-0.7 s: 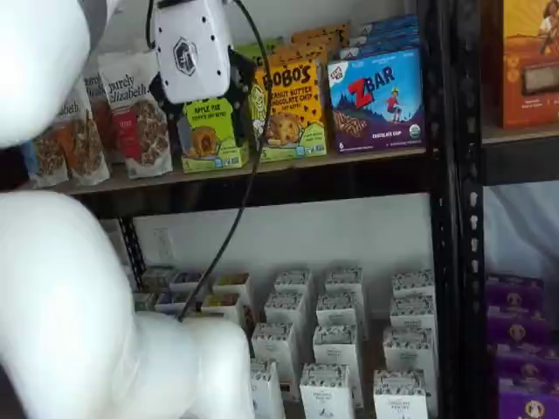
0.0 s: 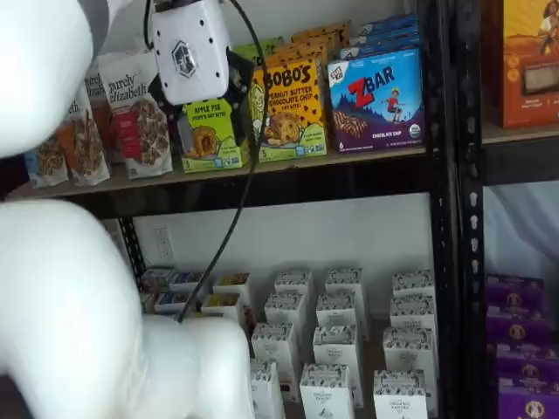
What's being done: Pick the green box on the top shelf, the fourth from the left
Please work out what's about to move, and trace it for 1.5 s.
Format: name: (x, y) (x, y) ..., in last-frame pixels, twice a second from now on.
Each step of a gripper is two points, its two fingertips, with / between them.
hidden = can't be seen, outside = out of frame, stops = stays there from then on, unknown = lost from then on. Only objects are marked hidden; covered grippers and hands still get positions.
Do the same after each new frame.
white gripper with black fingers: (180, 155)/(240, 146) (187, 150)/(239, 140) (193, 141)/(242, 132) (199, 133)/(245, 124)

